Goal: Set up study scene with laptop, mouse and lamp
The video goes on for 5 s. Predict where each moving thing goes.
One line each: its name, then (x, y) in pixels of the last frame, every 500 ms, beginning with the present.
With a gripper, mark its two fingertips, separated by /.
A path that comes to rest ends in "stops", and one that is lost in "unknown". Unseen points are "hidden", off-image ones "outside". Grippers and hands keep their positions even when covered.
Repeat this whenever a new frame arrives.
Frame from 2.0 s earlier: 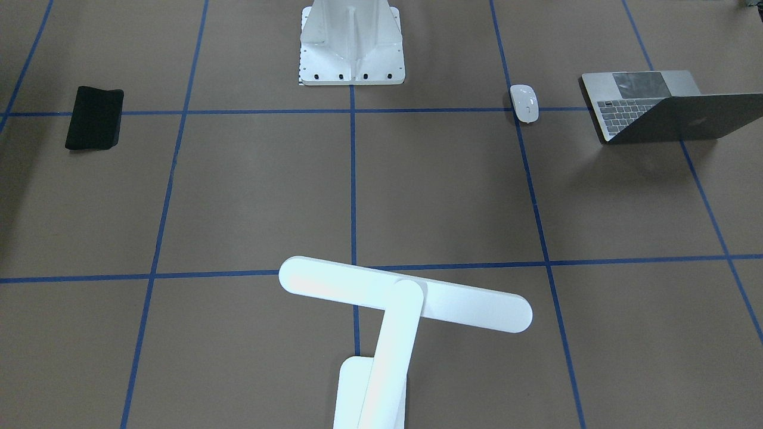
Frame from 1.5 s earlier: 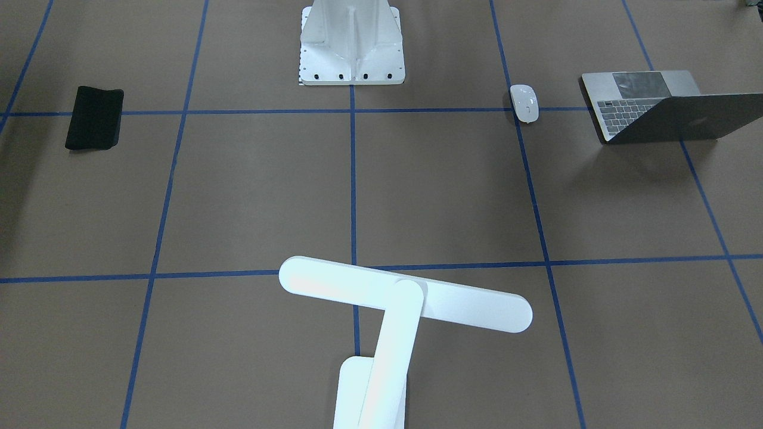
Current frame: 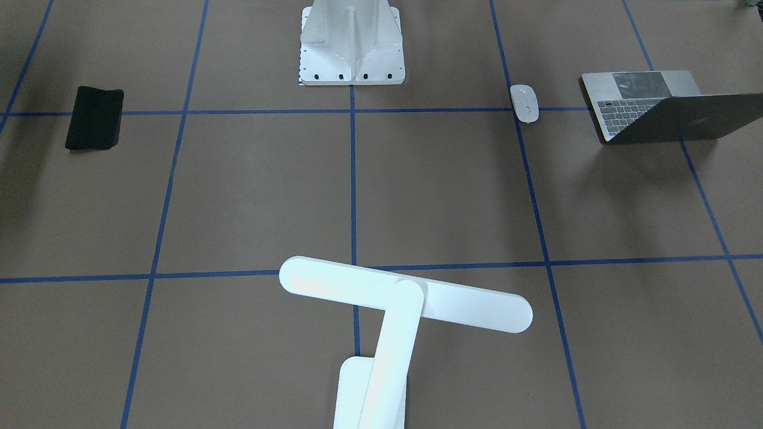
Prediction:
grey laptop: (666, 110) (666, 110) (666, 110) (667, 112) (669, 121) (670, 130) (660, 147) (639, 172) (579, 187) (516, 207) (467, 234)
robot's left gripper: outside outside outside (757, 88)/(762, 115) (754, 113)/(755, 115) (752, 123)/(753, 125) (762, 135)/(762, 137) (740, 159)/(741, 162) (646, 171)/(646, 175) (578, 206)/(578, 209) (528, 252)/(528, 255)

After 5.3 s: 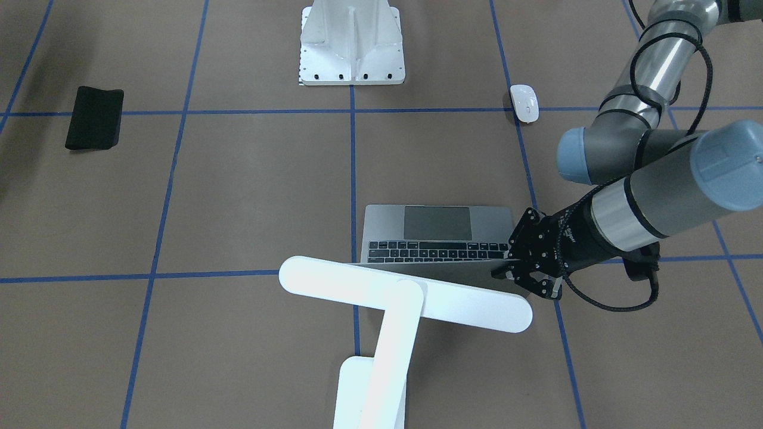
grey laptop: (438, 251) (426, 273) (427, 283) (430, 290) (434, 298) stops
robot's left gripper: (497, 272)/(497, 275) (480, 296)/(480, 299) (489, 319)/(490, 322) (493, 308)/(497, 334) (547, 271)/(554, 316) (641, 263)/(647, 299) (701, 258)/(689, 275) outside/(743, 258) outside/(761, 246) outside/(759, 230) outside
robot's right gripper: outside outside outside outside outside outside outside outside (17, 111)/outside (58, 109)/(34, 118) (75, 107)/(50, 116)

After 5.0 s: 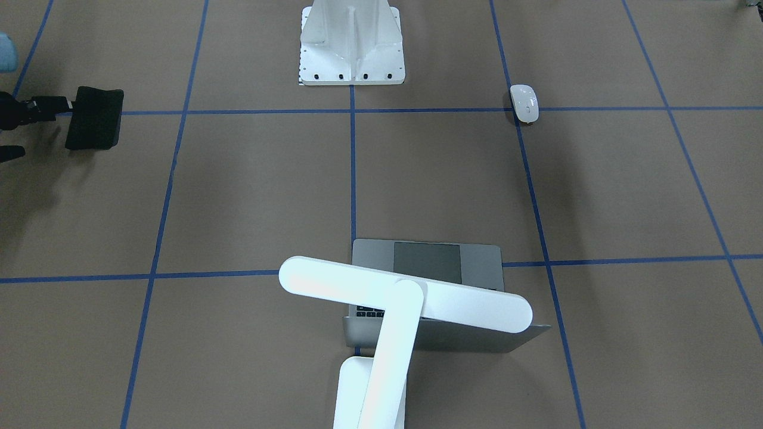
black mouse pad: (94, 118) (100, 117) (105, 117) (111, 117) (117, 117) stops
robot's right gripper: (76, 107)/(51, 116) (85, 108)/(60, 117) (95, 110)/(70, 119) (97, 116)/(88, 119) (97, 118)/(97, 118) (100, 117)/(100, 117) (95, 121)/(93, 122) (102, 117)/(84, 126) (106, 117)/(78, 131) (112, 118)/(84, 132) (116, 120)/(91, 131)

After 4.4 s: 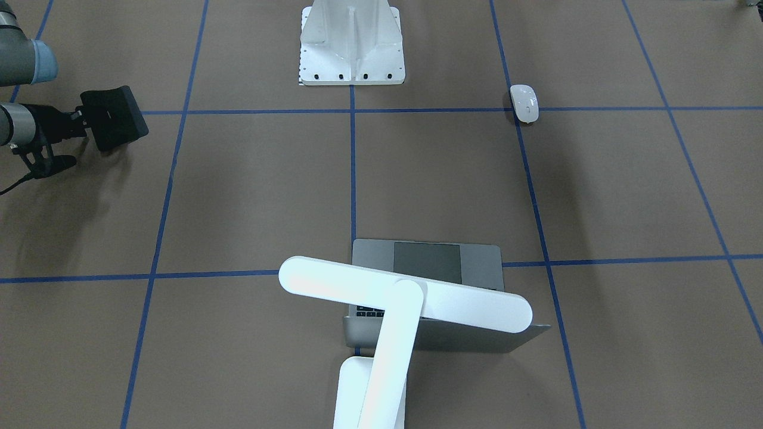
black mouse pad: (114, 118) (117, 116) (120, 115) (123, 113) (119, 119) (115, 126) (110, 151) (105, 176) (138, 182) (190, 178) (218, 204)
robot's right gripper: (110, 118)/(82, 131) (115, 119)/(88, 131) (111, 124)/(101, 128) (104, 128)/(104, 128) (106, 127)/(106, 127) (90, 133)/(89, 133) (70, 150)/(70, 151) (77, 178)/(76, 179) (122, 172)/(120, 173) (179, 166)/(177, 167) (204, 180)/(203, 180)

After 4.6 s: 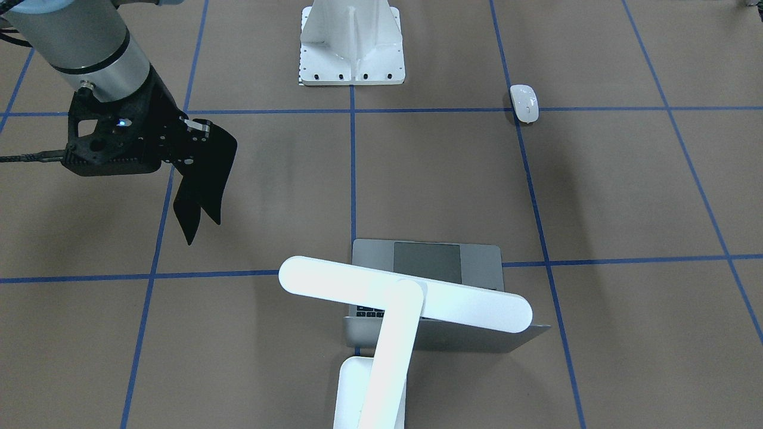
black mouse pad: (204, 176) (223, 214) (242, 251) (256, 278) stops
robot's left gripper: outside outside outside outside outside (745, 153)/(707, 160) (666, 131)/(627, 139) (623, 113)/(584, 121) (581, 106)/(543, 112) (567, 100)/(530, 103) (549, 100)/(514, 103)
robot's right gripper: (188, 168)/(187, 168) (207, 187)/(206, 188) (222, 216)/(210, 217) (230, 217)/(175, 219) (156, 215)/(94, 217) (74, 189)/(12, 195) (13, 163)/outside outside outside stops

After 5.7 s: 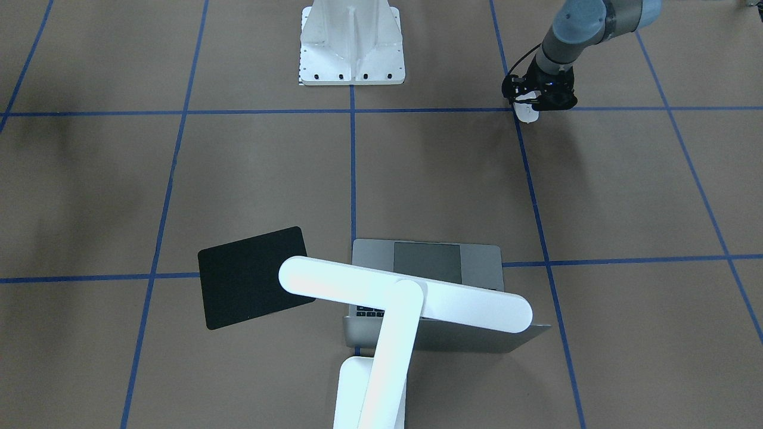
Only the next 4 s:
white computer mouse: (523, 102) (519, 99) (515, 96) (488, 107) (443, 130) (394, 158) (343, 190) (293, 221) (289, 241)
robot's left gripper: (544, 100)/(511, 102) (538, 103)/(516, 104) (528, 94)/(506, 94) (500, 101)/(477, 98) (455, 129)/(430, 126) (402, 157)/(375, 154) (347, 191)/(317, 189) (304, 223)/(274, 223) (298, 242)/(269, 242)

